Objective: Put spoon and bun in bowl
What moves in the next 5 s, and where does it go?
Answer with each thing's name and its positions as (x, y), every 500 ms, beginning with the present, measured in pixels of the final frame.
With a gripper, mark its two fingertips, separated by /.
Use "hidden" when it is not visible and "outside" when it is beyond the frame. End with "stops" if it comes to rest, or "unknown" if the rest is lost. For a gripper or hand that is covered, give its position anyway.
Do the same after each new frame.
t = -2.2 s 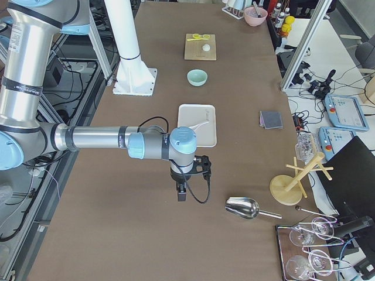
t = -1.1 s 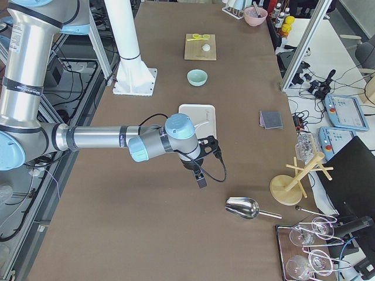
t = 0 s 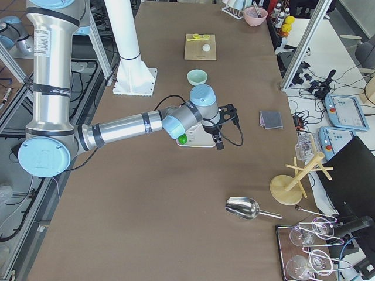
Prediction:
white bun: (206, 47) (206, 47) (206, 47) (206, 47) (204, 52) (201, 59) (198, 66) hidden hidden (198, 78) (198, 78)
robot's left gripper: (221, 0)/(215, 4) (217, 15)/(211, 19) (212, 32)/(206, 36) (208, 45)/(203, 50) (207, 48)/(205, 51) (207, 51)/(206, 52) (198, 67)/(198, 67) (197, 69)/(195, 71) (203, 58)/(199, 61) (219, 28)/(213, 31) (220, 19)/(214, 23)
robot's right gripper: (215, 132)/(221, 148) (212, 119)/(216, 133) (207, 115)/(210, 127) (206, 114)/(209, 127) (207, 114)/(210, 126) (207, 114)/(209, 126) (207, 114)/(210, 126) (207, 114)/(210, 126) (207, 112)/(210, 124) (203, 114)/(208, 124) (200, 121)/(207, 129)

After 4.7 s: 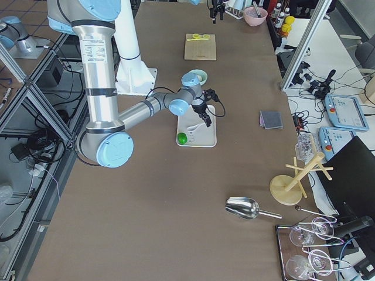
white spoon: (196, 126) (196, 126) (196, 122) (197, 117) (197, 112) (197, 95) (198, 79) stops
robot's right gripper: (202, 118)/(209, 126) (199, 122)/(206, 129) (200, 124)/(204, 128) (201, 123)/(203, 126) (204, 112)/(205, 114) (205, 87)/(205, 89) (201, 77)/(199, 79) (201, 76)/(200, 78) (200, 77)/(198, 79) (204, 73)/(199, 78) (210, 73)/(206, 82)

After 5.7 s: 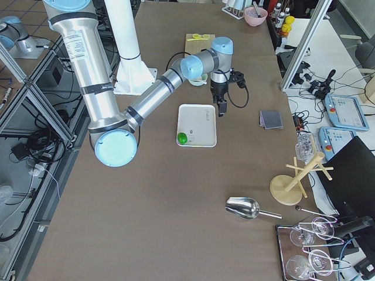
robot's right gripper: (215, 104)/(220, 116) (205, 144)/(212, 161) (192, 171)/(198, 191) (185, 177)/(188, 198) (184, 177)/(187, 198) (182, 180)/(186, 201) stops

